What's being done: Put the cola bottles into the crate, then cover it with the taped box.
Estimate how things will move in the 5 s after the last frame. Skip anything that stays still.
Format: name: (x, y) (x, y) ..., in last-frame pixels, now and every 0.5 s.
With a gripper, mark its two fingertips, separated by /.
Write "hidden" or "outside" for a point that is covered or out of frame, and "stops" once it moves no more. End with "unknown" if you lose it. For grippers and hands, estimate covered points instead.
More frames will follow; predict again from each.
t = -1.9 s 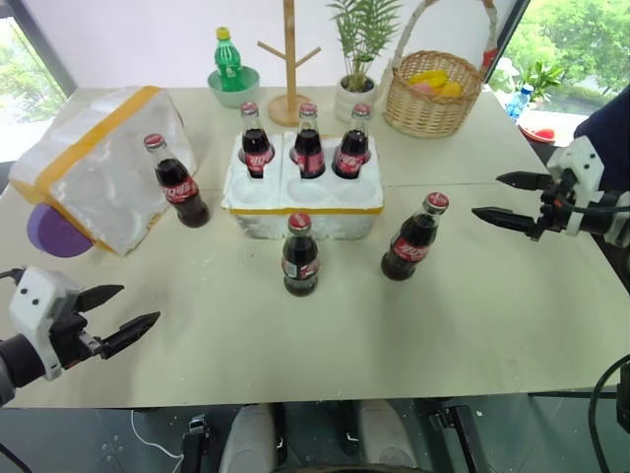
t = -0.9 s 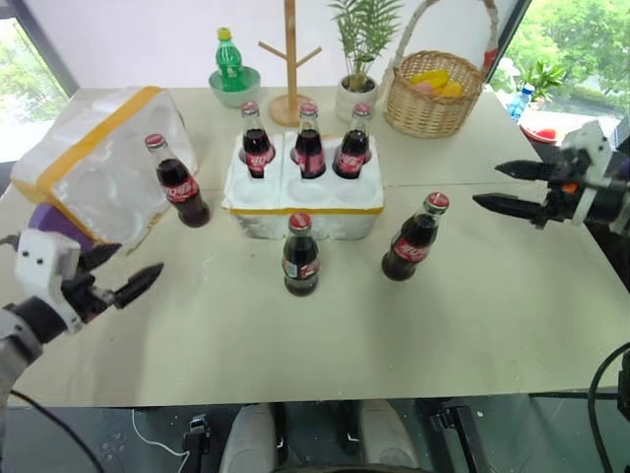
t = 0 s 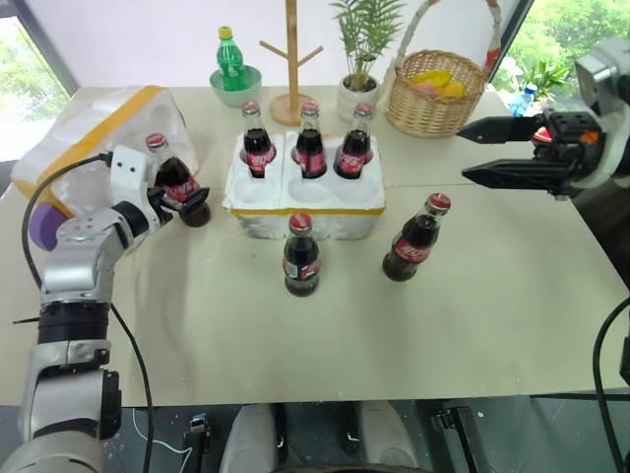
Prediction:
glass cola bottle: (179, 185) (177, 193) (228, 103) (313, 138) (314, 165) (312, 175) stops
glass cola bottle: (300, 258) (300, 258) (313, 255) (306, 254) (306, 254) (306, 254) (306, 254) (290, 227) (251, 158) (243, 138) (255, 162)
glass cola bottle: (412, 240) (412, 240) (427, 243) (421, 239) stops
white foam box with yellow tape: (104, 169) (99, 171) (126, 161) (111, 163) stops
left gripper: (173, 179)/(210, 189) (179, 184)/(205, 195) (246, 111)/(271, 128) (327, 144)/(341, 155) (323, 159)/(335, 188) (291, 188)/(293, 230) (295, 222)/(291, 268) (306, 217)/(304, 257) (273, 167)/(282, 194) (262, 148)/(273, 167) (251, 146)/(267, 175)
right gripper: (456, 133)/(461, 172) (454, 125)/(453, 164) (456, 131)/(449, 168) (450, 148)/(441, 183) (453, 141)/(438, 175) (457, 130)/(448, 171) (452, 132)/(454, 181) (445, 136)/(449, 187) (444, 137)/(444, 185) (439, 136)/(435, 181) (462, 125)/(453, 169)

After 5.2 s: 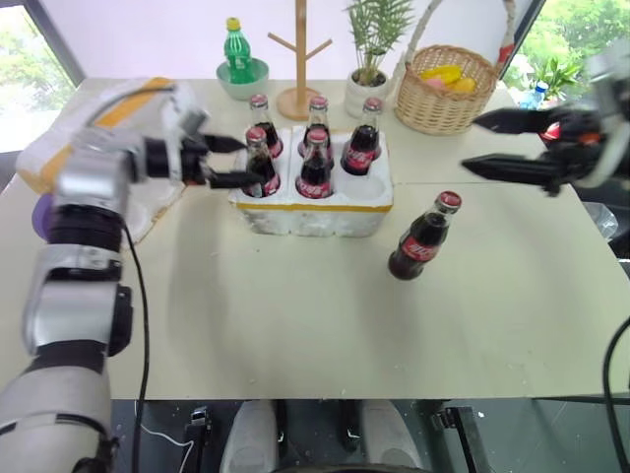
glass cola bottle: (421, 239) (418, 239) (418, 239) (413, 230) (375, 161) (357, 167) (355, 176) stops
white foam box with yellow tape: (111, 163) (116, 166) (116, 166) (115, 166) (105, 167) (103, 168) (103, 168) (102, 168) (102, 168) (126, 107) (162, 5)
left gripper: (247, 146)/(265, 178) (237, 189)/(242, 236) (248, 193)/(255, 241) (247, 186)/(258, 235) (241, 185)/(255, 231) (218, 181)/(237, 225) (129, 189)/(145, 227) (6, 208)/(19, 235) (43, 212)/(65, 232) (68, 147)/(80, 161) (84, 30)/(89, 44)
right gripper: (471, 120)/(460, 164) (489, 213)/(471, 246) (423, 227)/(399, 250) (403, 224)/(381, 237) (356, 161)/(342, 175) (360, 154)/(343, 175) (400, 133)/(379, 165) (425, 117)/(405, 151) (433, 118)/(411, 155) (455, 127)/(436, 167) (484, 140)/(471, 181)

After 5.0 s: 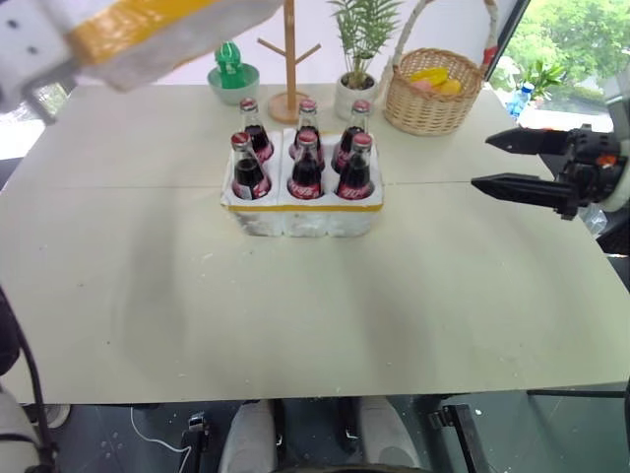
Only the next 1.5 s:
white foam box with yellow tape: (162, 5) (292, 62) (302, 109) (305, 141)
left gripper: (84, 30)/(89, 44) (185, 61)/(187, 79) (185, 109)/(194, 142) (143, 149)/(175, 201)
right gripper: (484, 140)/(471, 181) (482, 162)/(467, 200) (478, 163)/(460, 199) (474, 171)/(456, 203)

